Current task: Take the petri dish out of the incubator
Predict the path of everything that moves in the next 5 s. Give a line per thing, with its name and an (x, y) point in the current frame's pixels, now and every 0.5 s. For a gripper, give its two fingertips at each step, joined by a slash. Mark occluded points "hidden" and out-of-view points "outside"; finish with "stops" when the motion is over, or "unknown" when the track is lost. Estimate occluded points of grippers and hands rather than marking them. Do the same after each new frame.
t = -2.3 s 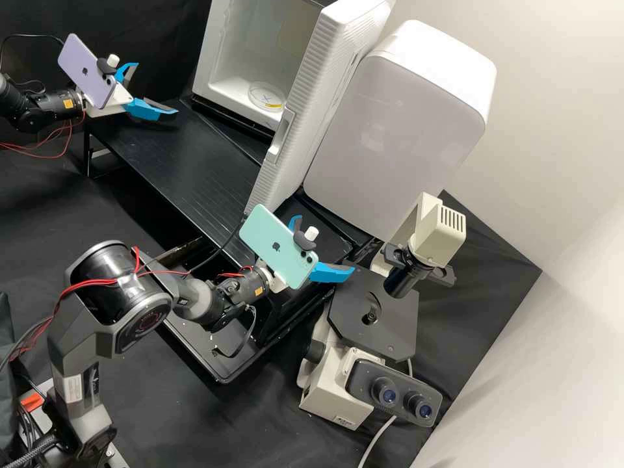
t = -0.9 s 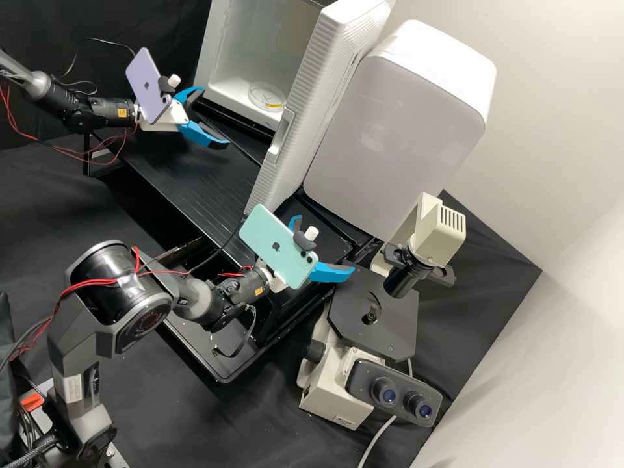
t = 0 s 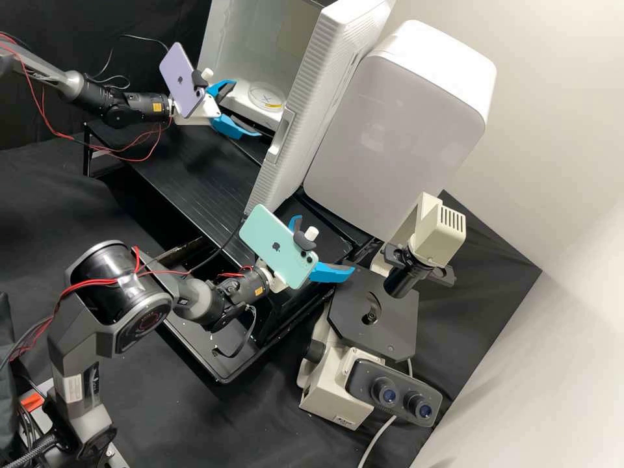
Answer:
robot's left gripper: (255, 138)/(226, 88) (265, 124)/(234, 78) (274, 123)/(245, 83) (267, 114)/(232, 75) (266, 110)/(230, 75) (272, 103)/(235, 68) (273, 101)/(235, 65) (267, 103)/(227, 67) (267, 108)/(227, 71) (267, 108)/(227, 71) (271, 105)/(230, 69)

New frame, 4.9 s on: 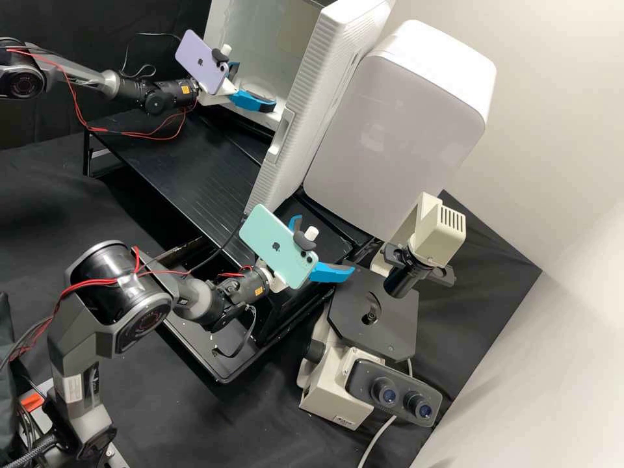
robot's left gripper: (270, 105)/(230, 69) (272, 105)/(230, 70) (274, 104)/(233, 70) (269, 97)/(251, 80) stops

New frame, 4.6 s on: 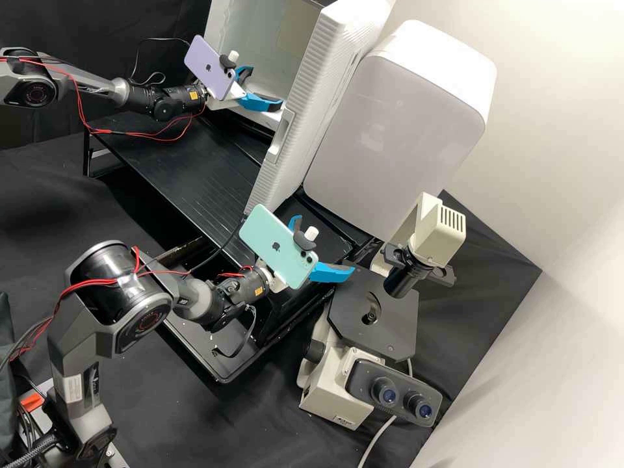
clear petri dish: (261, 94) (261, 94) (261, 92) (260, 88) (256, 98) (247, 118) (234, 137) (218, 151) (206, 163) (202, 171) (201, 175)
robot's left gripper: (271, 97)/(254, 80) (271, 97)/(253, 80) (269, 98)/(251, 82) (271, 94)/(254, 77) (267, 102)/(250, 85) (260, 127)/(248, 108) (243, 145)/(233, 124) (224, 162)/(218, 139) (213, 173)/(209, 152) (208, 178)/(204, 159) (207, 183)/(203, 164)

